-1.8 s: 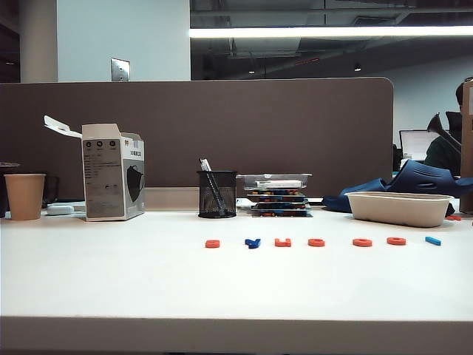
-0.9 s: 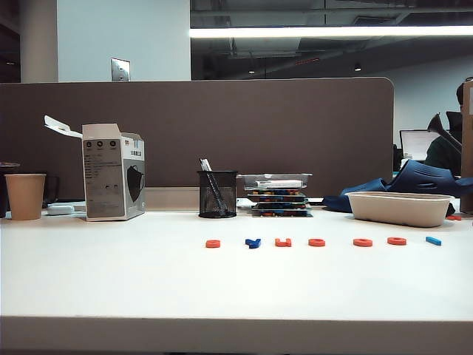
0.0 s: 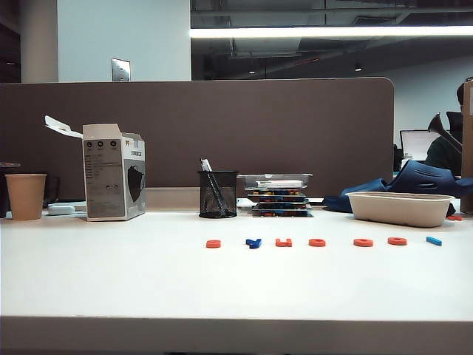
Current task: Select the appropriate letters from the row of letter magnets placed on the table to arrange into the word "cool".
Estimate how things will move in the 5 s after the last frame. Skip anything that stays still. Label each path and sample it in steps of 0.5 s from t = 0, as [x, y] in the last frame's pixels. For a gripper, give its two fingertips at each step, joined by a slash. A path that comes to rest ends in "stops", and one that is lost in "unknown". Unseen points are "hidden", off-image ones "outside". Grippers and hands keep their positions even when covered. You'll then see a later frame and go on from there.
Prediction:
robot's right gripper: outside outside outside outside outside outside [381, 80]/[383, 81] [314, 140]/[320, 141] [306, 215]/[330, 218] [307, 229]/[332, 231] [308, 240]/[332, 241]

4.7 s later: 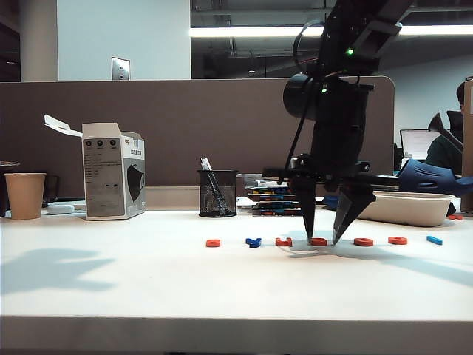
red letter c magnet: [319, 242] [319, 242] [319, 242] [319, 242] [319, 242] [319, 242] [319, 243] [326, 211] [312, 217] [278, 259] [281, 268]
robot's right gripper: [309, 238]/[333, 240] [307, 240]/[331, 241] [303, 240]/[327, 242] [305, 241]/[325, 243] [306, 242]/[327, 244] [310, 242]/[325, 244] [311, 243]/[326, 244] [317, 218]/[332, 219] [302, 187]/[318, 188] [268, 253]/[287, 254] [270, 265]/[289, 265]

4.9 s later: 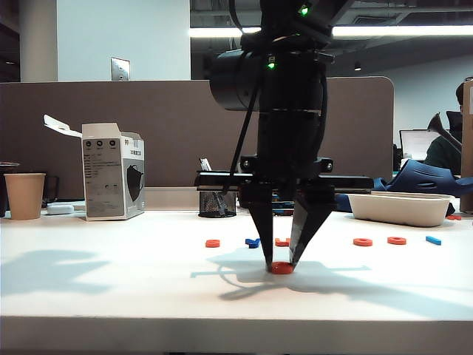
red letter o magnet: [362, 243] [362, 243] [362, 243] [362, 243] [362, 243] [362, 243] [362, 243] [363, 243] [356, 246] [341, 258] [337, 268]
robot's right gripper: [270, 265]/[289, 265] [258, 264]/[295, 265] [257, 262]/[306, 263] [281, 182]/[303, 182] [361, 197]/[363, 197] [358, 214]/[359, 214] [362, 227]/[363, 228] [362, 239]/[364, 239] [359, 243]/[361, 243] [335, 266]/[337, 267] [342, 265]/[344, 266]

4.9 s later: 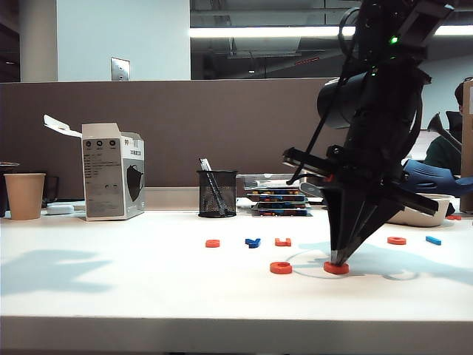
red letter o magnet: [396, 241] [396, 241] [396, 241] [396, 241] [396, 241] [413, 255] [418, 259] [418, 259] [418, 259] [418, 259] [404, 265]
robot's right gripper: [341, 268]/[343, 269] [341, 258]/[343, 259] [366, 211]/[368, 211] [406, 233]/[408, 234] [399, 236]/[400, 236] [413, 248]/[415, 248] [414, 266]/[416, 266] [410, 230]/[412, 230] [414, 254]/[417, 255] [422, 258]/[424, 258] [408, 273]/[410, 273]

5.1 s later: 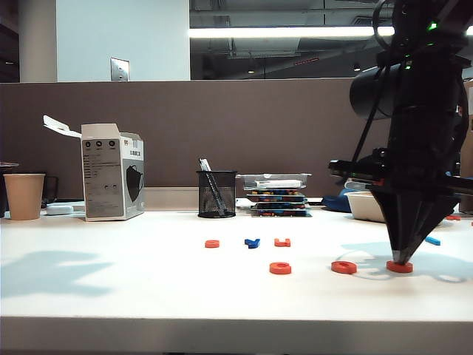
blue letter l magnet: [433, 240] [433, 240] [433, 240] [433, 240] [433, 240] [436, 241] [447, 238] [457, 207] [458, 236] [452, 262] [451, 266]
robot's right gripper: [403, 276]/[405, 276] [399, 269]/[401, 269] [401, 255]/[403, 255] [395, 202]/[399, 202] [419, 218]/[444, 217] [425, 240]/[450, 240] [447, 243]/[451, 243] [444, 202]/[447, 202] [457, 239]/[462, 240] [452, 266]/[456, 266] [432, 262]/[461, 266]

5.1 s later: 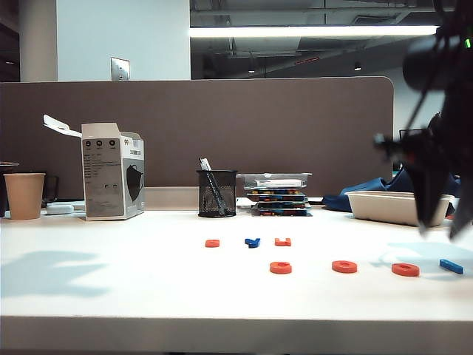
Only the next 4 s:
robot's right gripper: [428, 247]/[458, 252] [443, 96]/[444, 96] outside outside outside outside outside stops

